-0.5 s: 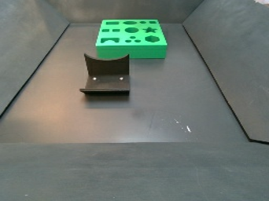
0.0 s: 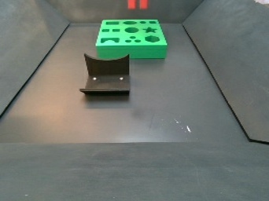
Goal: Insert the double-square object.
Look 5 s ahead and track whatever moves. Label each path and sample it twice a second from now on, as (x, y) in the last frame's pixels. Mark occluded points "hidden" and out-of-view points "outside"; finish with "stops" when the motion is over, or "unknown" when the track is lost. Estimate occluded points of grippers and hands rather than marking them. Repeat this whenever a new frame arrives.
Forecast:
red double-square peg: (137, 3) (133, 5) (129, 8) (125, 9) (123, 10) (119, 12) (117, 13) (114, 13) (112, 13) (112, 13) (109, 13)

